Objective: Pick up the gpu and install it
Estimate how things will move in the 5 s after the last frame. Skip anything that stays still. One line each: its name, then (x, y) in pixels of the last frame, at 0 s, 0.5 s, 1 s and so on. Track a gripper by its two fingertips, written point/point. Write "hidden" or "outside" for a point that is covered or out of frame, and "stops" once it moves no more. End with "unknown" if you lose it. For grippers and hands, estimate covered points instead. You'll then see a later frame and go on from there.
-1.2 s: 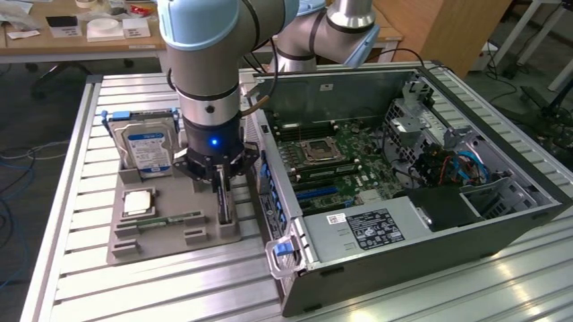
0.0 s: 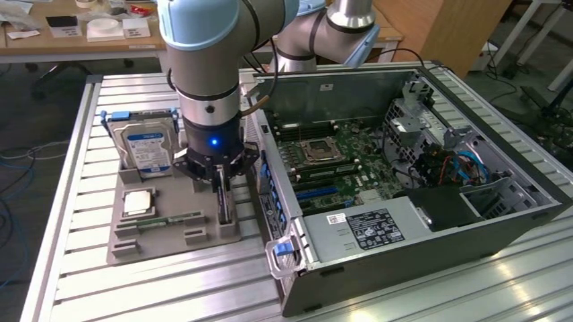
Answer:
graphics card: (222, 188) (221, 188) (221, 188) (220, 188) (220, 186) (220, 183) (220, 181) (219, 178) (218, 174) (218, 169) (218, 167)
gripper: (226, 186)/(216, 188) (226, 186)/(216, 188) (225, 186)/(215, 188) (224, 187)/(214, 188) (224, 186)/(214, 188) (224, 185)/(214, 186) (223, 180)/(213, 182) (223, 175)/(213, 177) (223, 171)/(212, 172) (222, 166)/(212, 167) (222, 163)/(212, 164)

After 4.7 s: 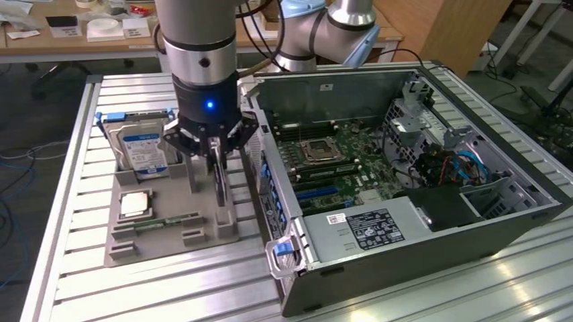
graphics card: (218, 167) (218, 166) (218, 165) (218, 165) (218, 164) (218, 162) (218, 159) (217, 157) (217, 156) stops
gripper: (222, 164)/(212, 165) (222, 162)/(211, 164) (222, 162)/(211, 164) (222, 162)/(211, 164) (222, 162)/(211, 163) (222, 159)/(211, 161) (222, 155)/(211, 157) (221, 151)/(210, 152) stops

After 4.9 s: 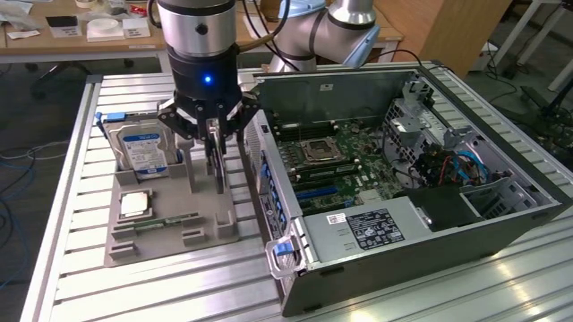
graphics card: (217, 153) (217, 150) (218, 148) (218, 144) (218, 140) (218, 137) (217, 133) (217, 129) (217, 125) (217, 121) (217, 116)
gripper: (221, 150)/(210, 151) (222, 148)/(211, 149) (222, 145)/(211, 146) (222, 141)/(211, 143) (223, 138)/(211, 140) (223, 135)/(211, 136) (223, 132)/(211, 134) (222, 128)/(211, 130) (222, 124)/(210, 126) (222, 120)/(210, 121) (222, 116)/(210, 117)

